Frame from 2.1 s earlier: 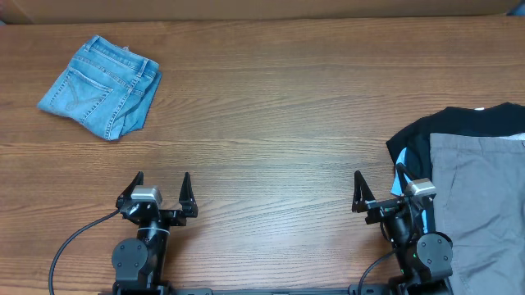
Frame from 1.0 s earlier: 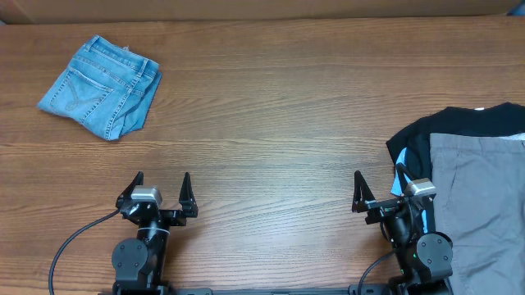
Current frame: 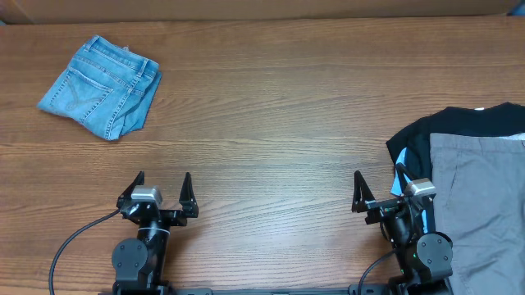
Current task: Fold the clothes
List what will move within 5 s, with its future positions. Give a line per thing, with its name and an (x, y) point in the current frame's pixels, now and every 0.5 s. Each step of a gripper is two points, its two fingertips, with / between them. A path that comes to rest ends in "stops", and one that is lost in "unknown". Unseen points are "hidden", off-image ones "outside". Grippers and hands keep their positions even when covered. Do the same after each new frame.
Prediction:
robot's left gripper: (145, 173)/(187, 174) (157, 173)/(197, 177) (138, 168)/(184, 168) (143, 151)/(189, 146) (153, 158)/(197, 154) (157, 158)/(199, 152) (161, 158)/(202, 151) (167, 161)/(199, 157) (158, 160)/(195, 159) stops
robot's right gripper: (357, 173)/(396, 165) (339, 187)/(374, 168) (338, 168)/(374, 157) (332, 122)/(371, 121) (405, 104)/(441, 128) (421, 129)/(449, 150) (426, 139)/(450, 156) (424, 133)/(450, 150) (420, 128)/(448, 145) (430, 142)/(453, 157) (435, 145)/(460, 161)

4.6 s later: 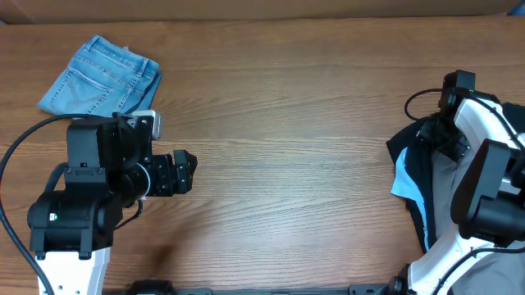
gray shorts: (486, 218) (486, 218) (486, 218) (486, 218) (486, 218) (486, 218) (487, 217) (485, 202) (441, 169) (362, 161) (362, 161)
robot's left gripper: (157, 162)/(195, 161) (157, 162)/(195, 162) (157, 163)/(195, 162) (158, 163)/(196, 162) (160, 163)/(197, 162) (159, 161)/(197, 161) (159, 160)/(197, 160) (163, 160)/(197, 160) (129, 142)/(176, 143) (106, 146)/(163, 147) (161, 136)/(203, 140)
robot's right gripper: (431, 143)/(454, 157) (434, 145)/(460, 161) (425, 144)/(452, 159) (437, 152)/(451, 161) (433, 148)/(448, 158) (432, 140)/(453, 152) (440, 144)/(449, 149) (470, 129)/(470, 129) (383, 46)/(383, 46) (260, 98)/(302, 90) (376, 63)/(428, 74)

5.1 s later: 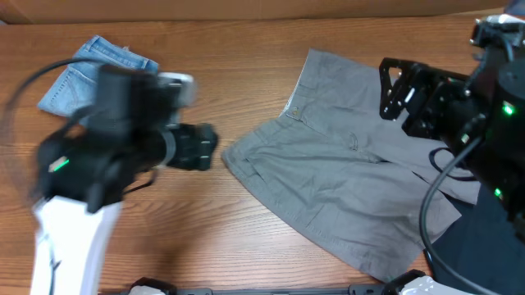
gray shorts: (362, 161) (362, 161) (360, 161) (317, 165) (257, 169) (247, 170) (247, 170) (232, 167) (221, 166) stops
robot's left gripper: (183, 135)/(223, 142) (233, 151)/(253, 158) (227, 149)/(249, 156) (201, 166)/(202, 166) (115, 174)/(123, 171) (154, 121)/(194, 116) (208, 117)/(212, 117) (191, 123)/(192, 123) (161, 125)/(161, 125) (143, 99)/(156, 97) (144, 122)/(157, 120)
robot's right gripper: (383, 66)/(435, 77) (378, 79)/(431, 90) (380, 88)/(433, 99) (383, 91)/(437, 102) (384, 95)/(440, 106) (368, 86)/(422, 98) (373, 90)/(428, 102) (369, 89)/(425, 104) (364, 81)/(410, 99) (339, 80)/(371, 88) (343, 89)/(372, 98)

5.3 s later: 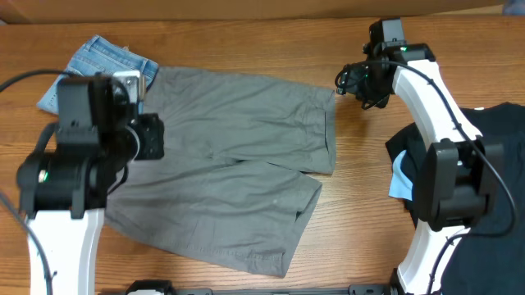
gray shorts: (219, 166) (219, 166) (219, 166) (219, 166) (220, 165) (245, 154) (264, 145) (266, 145) (269, 146) stops
robot's left gripper: (143, 128)/(162, 127) (141, 138)/(160, 137) (142, 139)/(161, 137) (144, 140)/(163, 139) (144, 140)/(163, 138) (146, 140)/(165, 138) (145, 137)/(166, 135) (153, 133)/(173, 131) (167, 137)/(177, 136) (165, 147)/(175, 146) (139, 154)/(152, 152)
robot's right gripper: (339, 90)/(363, 99) (322, 96)/(339, 103) (320, 95)/(328, 99) (330, 86)/(336, 89) (322, 96)/(323, 96) (358, 31)/(365, 37) (369, 83)/(384, 94) (361, 108)/(377, 115) (384, 122)/(385, 122) (387, 130)/(404, 139) (388, 133)/(410, 147)

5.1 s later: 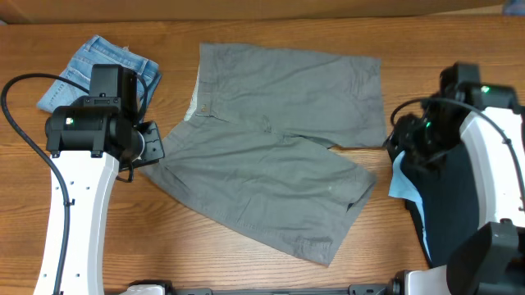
robot's left gripper: (138, 156)/(149, 153) (134, 161)/(154, 155) (147, 180)/(169, 174) (148, 169)/(176, 163) (154, 171)/(177, 166) (154, 172)/(177, 167) (153, 174)/(176, 169) (146, 176)/(175, 168) (148, 185)/(176, 177) (143, 194)/(162, 186) (145, 189)/(162, 180)
robot's right gripper: (383, 148)/(404, 162) (364, 176)/(379, 190) (372, 149)/(381, 159) (361, 183)/(382, 202) (335, 220)/(350, 230) (329, 225)/(339, 232) (339, 252)/(339, 252) (336, 255)/(351, 265) (330, 243)/(347, 254) stops

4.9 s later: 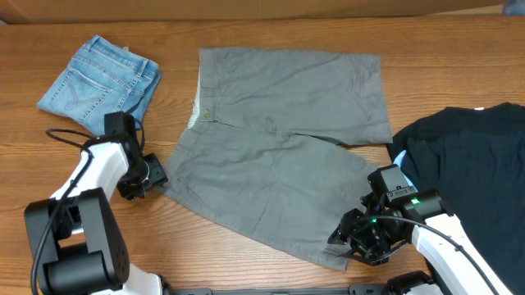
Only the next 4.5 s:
gray shorts: (281, 152) (281, 152) (279, 157) (279, 157) (275, 157) (260, 150) (246, 153) (251, 154) (252, 149) (254, 144)
robot's left gripper: (144, 191)/(162, 181) (160, 182)/(161, 182) (160, 196)/(160, 196) (160, 196)/(160, 196) (159, 198)/(159, 198) (121, 188)/(121, 188) (105, 208)/(105, 208) (100, 200)/(100, 200) (108, 158)/(108, 158) (123, 140)/(124, 139)
robot's right gripper: (329, 242)/(346, 255) (330, 244)/(347, 256) (337, 256)/(354, 269) (342, 256)/(360, 270) (351, 272)/(352, 272) (353, 238)/(353, 238) (379, 203)/(380, 203) (367, 143)/(368, 143) (346, 91)/(346, 91) (345, 74)/(345, 74)

